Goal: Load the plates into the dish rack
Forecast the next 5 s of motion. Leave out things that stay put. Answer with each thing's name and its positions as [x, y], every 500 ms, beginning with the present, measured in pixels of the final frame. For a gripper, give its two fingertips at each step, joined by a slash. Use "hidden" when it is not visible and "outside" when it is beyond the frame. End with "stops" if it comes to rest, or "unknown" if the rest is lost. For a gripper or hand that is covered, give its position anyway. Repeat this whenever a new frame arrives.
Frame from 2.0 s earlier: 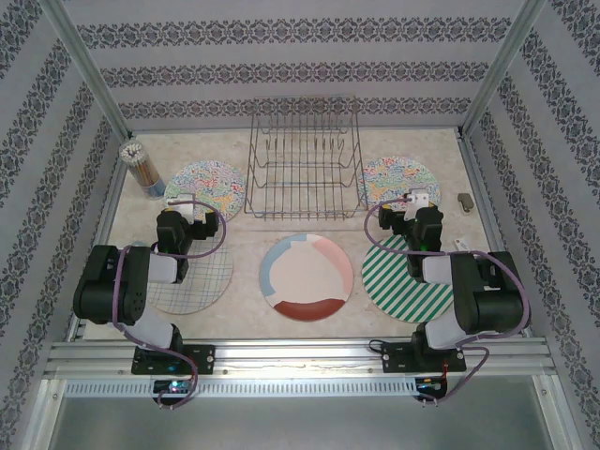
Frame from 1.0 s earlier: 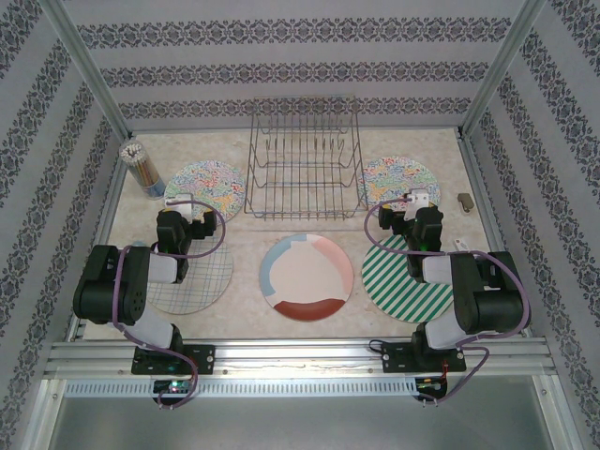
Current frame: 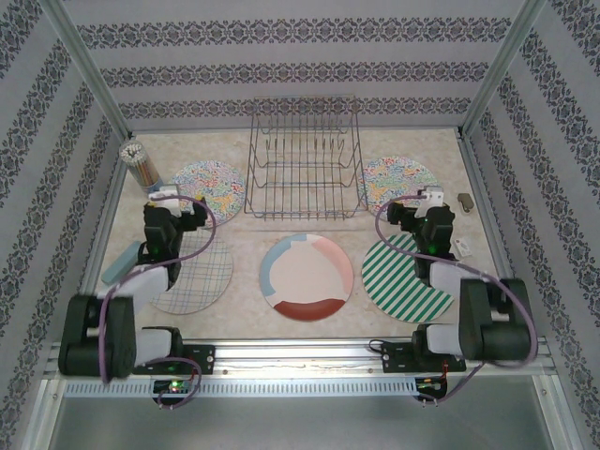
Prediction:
robot's left gripper: [163, 200]/[197, 197] [125, 204]/[161, 190] [130, 273]/[162, 249] [140, 276]/[168, 250] [140, 268]/[157, 237] [132, 278]/[152, 247] [127, 287]/[147, 256] [136, 286]/[153, 256] [136, 279]/[153, 250] stops
robot's right gripper: [397, 199]/[429, 202] [391, 177]/[426, 181] [337, 188]/[373, 183] [334, 189]/[368, 184] [336, 192]/[369, 188] [281, 223]/[309, 218] [243, 259]/[271, 256] [219, 255]/[247, 254] [209, 254]/[237, 252] [210, 259]/[239, 258] [210, 262]/[239, 261]

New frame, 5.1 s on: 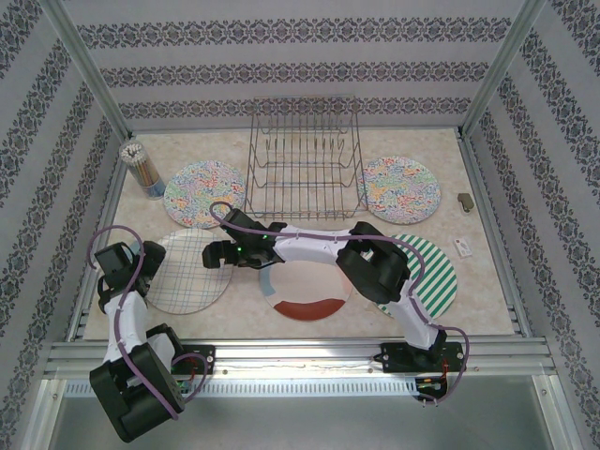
white grid-patterned plate: [187, 271] [185, 272] [183, 273] [182, 274] [179, 275] [177, 276] [178, 277] [179, 282] [180, 289] stops
robot's left gripper: [139, 279]/[155, 251] [140, 276]/[156, 248] [141, 275]/[157, 248] [144, 276]/[159, 248] [145, 275]/[161, 248] [138, 275]/[155, 247] [132, 290]/[149, 260] [133, 287]/[151, 258] [135, 283]/[152, 254] stops
robot's right gripper: [209, 261]/[238, 261] [207, 262]/[235, 262] [205, 263]/[231, 263] [210, 263]/[227, 264] [216, 259]/[224, 259] [214, 259]/[228, 259] [213, 259]/[229, 260] [212, 259]/[229, 261] [209, 259]/[226, 260] [209, 259]/[226, 260] [216, 264]/[234, 265]

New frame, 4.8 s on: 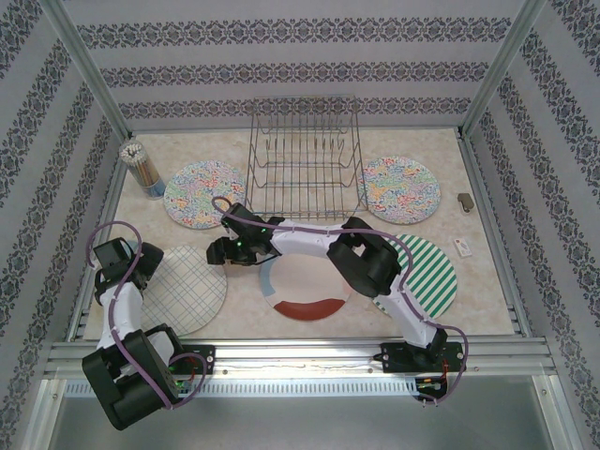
white grid-patterned plate: [180, 290] [180, 290] [180, 290] [180, 290] [180, 290] [179, 290] [178, 290] [177, 290] [176, 290] [178, 286] [183, 278]
robot's right gripper: [212, 261]/[230, 262] [218, 270]/[236, 271] [216, 276]/[233, 277] [212, 276]/[228, 279] [209, 274]/[227, 277] [210, 273]/[230, 276] [210, 273]/[230, 276] [203, 271]/[222, 274] [208, 275]/[218, 276] [206, 273]/[206, 273] [211, 266]/[211, 266]

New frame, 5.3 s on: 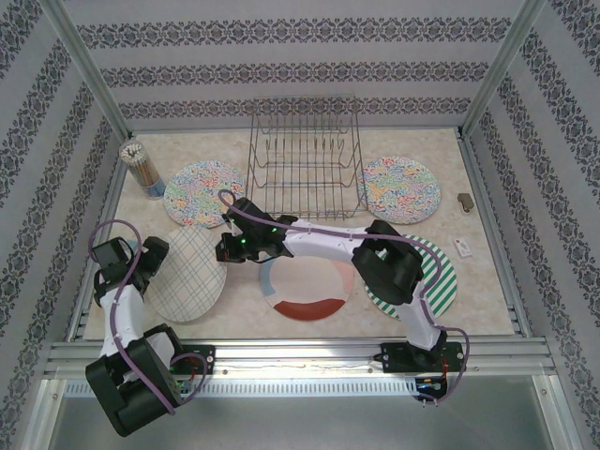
white grid-patterned plate: [186, 273] [198, 239] [210, 200] [256, 141] [294, 107] [329, 98] [346, 101] [347, 109] [345, 117] [344, 121] [345, 122]
robot's left gripper: [145, 274]/[161, 247] [129, 231]/[147, 204] [125, 196]/[153, 175] [150, 185]/[181, 168] [182, 172]/[215, 168] [180, 187]/[214, 184] stops
robot's right gripper: [218, 258]/[219, 258] [227, 241]/[228, 241] [246, 193]/[246, 193] [292, 141]/[292, 141] [317, 113]/[317, 113] [336, 99]/[336, 99] [354, 101]/[354, 101] [353, 107]/[353, 107] [351, 113]/[351, 113] [351, 116]/[352, 117] [346, 114]/[364, 117]

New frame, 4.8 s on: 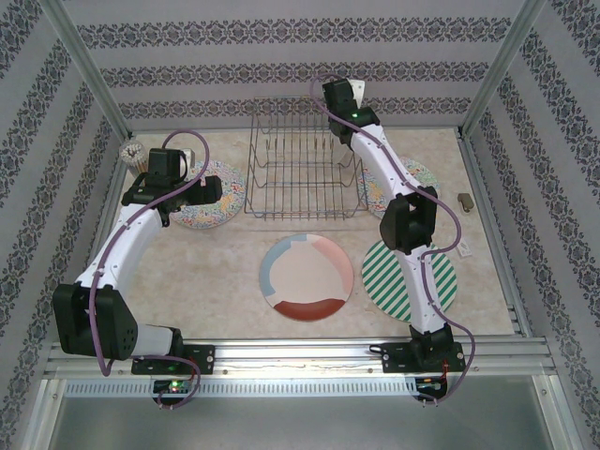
robot's left gripper: [181, 189]/[215, 187] [184, 190]/[218, 188] [182, 190]/[216, 189] [181, 192]/[215, 187] [180, 212]/[208, 193] [177, 231]/[195, 204] [181, 231]/[194, 204] [183, 233]/[195, 206] stops
robot's right gripper: [348, 116]/[359, 117] [342, 107]/[374, 111] [357, 123]/[394, 129] [344, 189]/[377, 193] [337, 217]/[367, 219] [320, 222]/[349, 222] [310, 218]/[339, 218] [312, 219]/[342, 219] [315, 218]/[345, 219] [318, 217]/[347, 218] [319, 216]/[349, 217]

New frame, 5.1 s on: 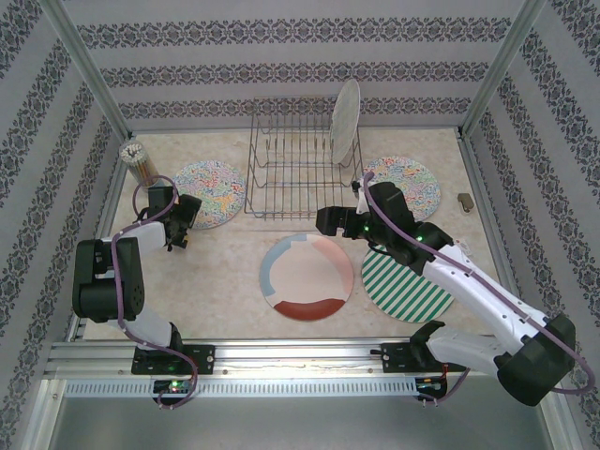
multicolored speckled plate: [204, 194] [206, 193] [207, 193] [208, 192] [210, 189] [212, 186] [215, 182] [216, 179] [217, 176] [216, 172] [212, 171]
robot's left gripper: [187, 232]/[197, 206] [188, 225]/[198, 198] [189, 227]/[199, 200] [190, 226]/[198, 202] [190, 223]/[198, 201] [192, 219]/[198, 201] [194, 211]/[198, 199] [197, 210]/[201, 198] [201, 205]/[201, 203] [199, 199]/[199, 199] [190, 188]/[190, 188]
robot's right gripper: [320, 216]/[349, 217] [322, 217]/[352, 218] [325, 221]/[355, 222] [327, 222]/[357, 224] [328, 221]/[359, 224] [331, 223]/[361, 225] [333, 224]/[363, 226] [337, 226]/[367, 230] [340, 228]/[370, 231] [344, 228]/[375, 232] [335, 222]/[366, 225]

